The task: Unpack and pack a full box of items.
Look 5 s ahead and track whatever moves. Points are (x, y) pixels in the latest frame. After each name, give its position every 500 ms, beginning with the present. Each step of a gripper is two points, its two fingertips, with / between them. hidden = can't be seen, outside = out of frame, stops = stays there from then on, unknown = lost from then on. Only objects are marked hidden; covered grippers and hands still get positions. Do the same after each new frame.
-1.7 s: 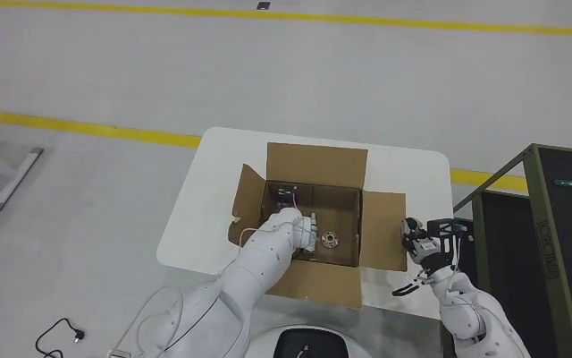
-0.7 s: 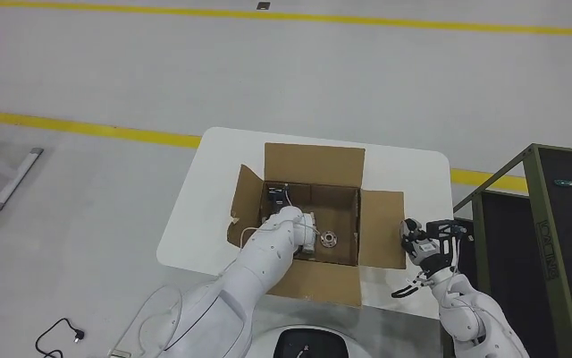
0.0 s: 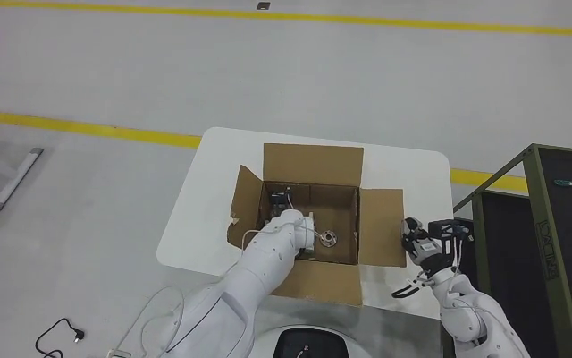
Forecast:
open cardboard box: (309, 223) (309, 222) (308, 220) (307, 219) (307, 218) (307, 217) (307, 217) (308, 216) (309, 213) stops
robot's left gripper: (263, 228)/(304, 228) (265, 224)/(307, 225) (265, 224)/(307, 225) (265, 224)/(307, 225) (265, 224)/(307, 225) (261, 224)/(303, 222) (262, 225)/(299, 222) (270, 222)/(291, 221) (283, 208)/(305, 209) (286, 208)/(310, 212) (290, 207)/(315, 214)
robot's right gripper: (400, 220)/(401, 220) (418, 210)/(419, 210) (449, 211)/(450, 211) (449, 211)/(450, 211) (449, 211)/(450, 211) (449, 211)/(450, 211) (449, 211)/(450, 211) (449, 211)/(450, 211) (430, 213)/(433, 212) (401, 234)/(425, 227) (373, 235)/(388, 236)

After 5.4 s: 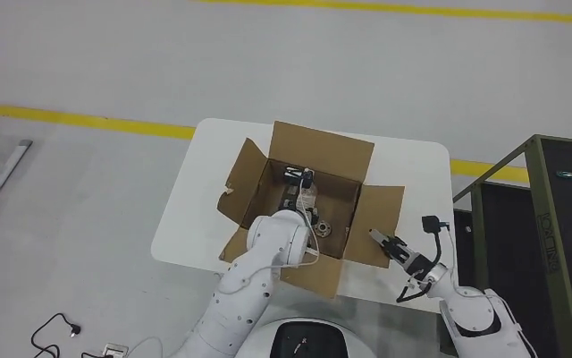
open cardboard box: (305, 209) (313, 209) (328, 210) (336, 209) (339, 207) (340, 206) (341, 206) (345, 205) stops
clear plastic bottle: (304, 204) (310, 198) (313, 197) (310, 197) (305, 195) (278, 194) (245, 194) (231, 209) (233, 215) (237, 221) (236, 232)
small white spray bottle: (307, 221) (310, 223) (317, 222) (327, 220) (335, 219) (337, 218) (336, 217) (337, 216) (341, 216) stops
round metal flange: (323, 229) (332, 226) (341, 228) (348, 226) (351, 225) (352, 224) (353, 224) (357, 224) stops
robot's left gripper: (291, 204)/(316, 211) (296, 200)/(322, 208) (300, 201)/(326, 211) (299, 202)/(325, 211) (296, 199)/(322, 209) (272, 196)/(300, 206) (230, 199)/(258, 208) (214, 216)/(240, 224) (218, 221)/(243, 229) (219, 226)/(243, 235) (220, 239)/(242, 247)
robot's right gripper: (368, 231)/(374, 232) (381, 226)/(382, 226) (400, 228)/(400, 228) (410, 224)/(410, 224) (410, 223)/(410, 223) (414, 221)/(414, 221) (413, 221)/(413, 221) (418, 220)/(419, 220) stops

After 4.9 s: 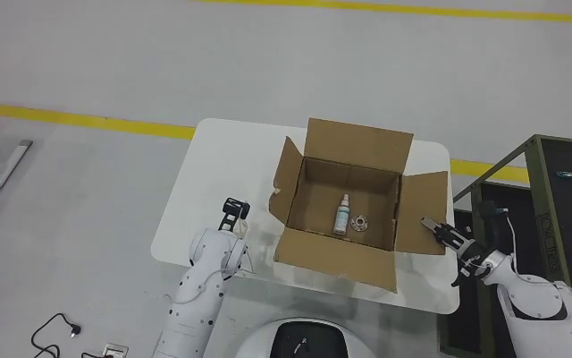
open cardboard box: (348, 204) (348, 204) (348, 204) (349, 204) (349, 204) (347, 206) (343, 208) (337, 210) (331, 212) stops
small white spray bottle: (342, 215) (342, 215) (342, 215) (342, 215) (342, 215) (341, 216) (337, 218) (329, 220) (322, 222) (317, 223) (316, 223)
round metal flange: (359, 223) (359, 223) (360, 223) (360, 223) (361, 223) (359, 225) (355, 227) (350, 229) (345, 231) stops
robot's left gripper: (221, 238)/(243, 246) (219, 241)/(241, 247) (221, 241)/(242, 248) (211, 239)/(250, 250) (204, 230)/(248, 243) (197, 208)/(247, 218) (204, 196)/(256, 207) (212, 187)/(266, 201) (233, 185)/(286, 205) (261, 186)/(314, 212) (268, 185)/(321, 214)
robot's right gripper: (421, 219)/(421, 219) (421, 219)/(421, 219) (422, 219)/(422, 219) (420, 219)/(420, 219) (425, 218)/(425, 218) (423, 220)/(423, 220) (416, 230)/(416, 230) (414, 231)/(414, 231) (400, 233)/(400, 233) (423, 220)/(429, 222) (448, 204)/(469, 209)

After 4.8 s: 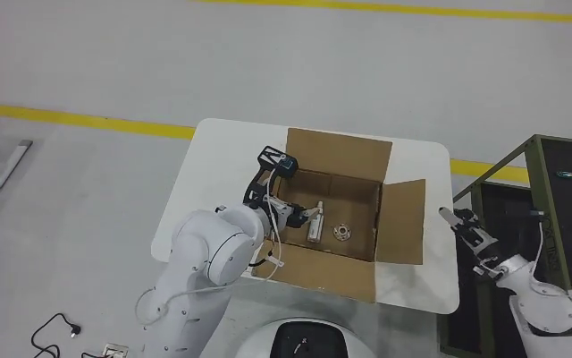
open cardboard box: (327, 214) (325, 213) (323, 211) (321, 210) (319, 209) stops
round metal flange: (341, 233) (340, 231) (338, 229) (336, 227) (334, 226) stops
robot's left gripper: (268, 185)/(321, 214) (268, 186)/(321, 214) (268, 185)/(321, 214) (268, 185)/(321, 214) (269, 185)/(321, 213) (308, 183)/(359, 212) (293, 198)/(339, 214) (293, 202)/(340, 215) (292, 208)/(337, 221) stops
robot's right gripper: (439, 210)/(457, 214) (477, 194)/(479, 194) stops

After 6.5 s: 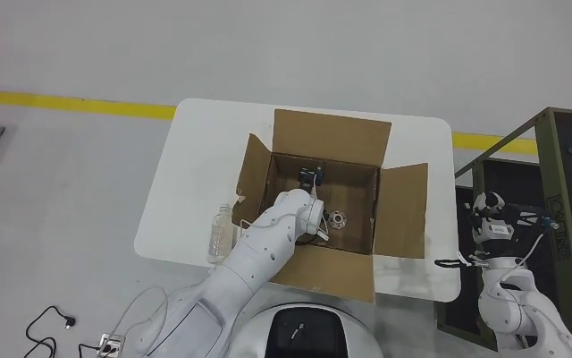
robot's left gripper: (290, 206)/(333, 218) (290, 206)/(333, 218) (302, 209)/(321, 215) (302, 209)/(321, 215) (300, 209)/(323, 215) (293, 207)/(330, 217) (307, 211)/(316, 213) (307, 211)/(316, 213) (296, 208)/(327, 216) (290, 206)/(334, 218) (290, 204)/(333, 217)
robot's right gripper: (480, 192)/(481, 192) (480, 192)/(481, 192) (480, 192)/(481, 192) (480, 192)/(481, 192) (480, 192)/(481, 192) (480, 192)/(481, 192) (480, 192)/(481, 192) (480, 192)/(481, 192) (480, 192)/(481, 192) (459, 193)/(497, 198) (451, 194)/(508, 201)

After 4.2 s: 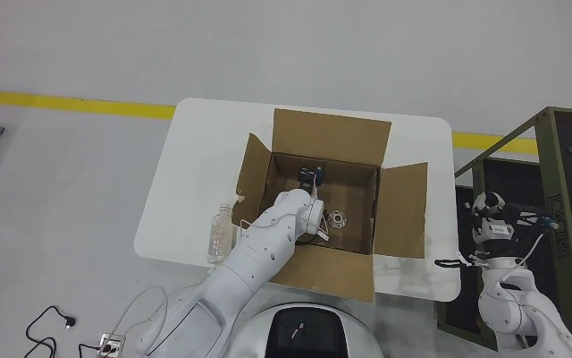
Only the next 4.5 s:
small white spray bottle: hidden hidden (311, 209) (311, 209) (310, 209) (316, 200) (323, 179) (320, 167) (309, 163) (293, 154)
robot's left gripper: (291, 206)/(332, 218) (290, 204)/(334, 215) (288, 207)/(331, 220) (288, 209)/(330, 222) (300, 210)/(316, 214) (310, 202)/(321, 205) (320, 181)/(333, 185) (315, 172)/(329, 176) (307, 168)/(321, 171) (283, 156)/(299, 159)
robot's right gripper: (477, 192)/(484, 193) (453, 195)/(506, 201) (452, 194)/(509, 201) (453, 194)/(510, 201) (452, 193)/(509, 200) (450, 194)/(507, 200) (453, 194)/(504, 203) (456, 194)/(478, 205) (417, 213)/(435, 214) (411, 212)/(412, 212)

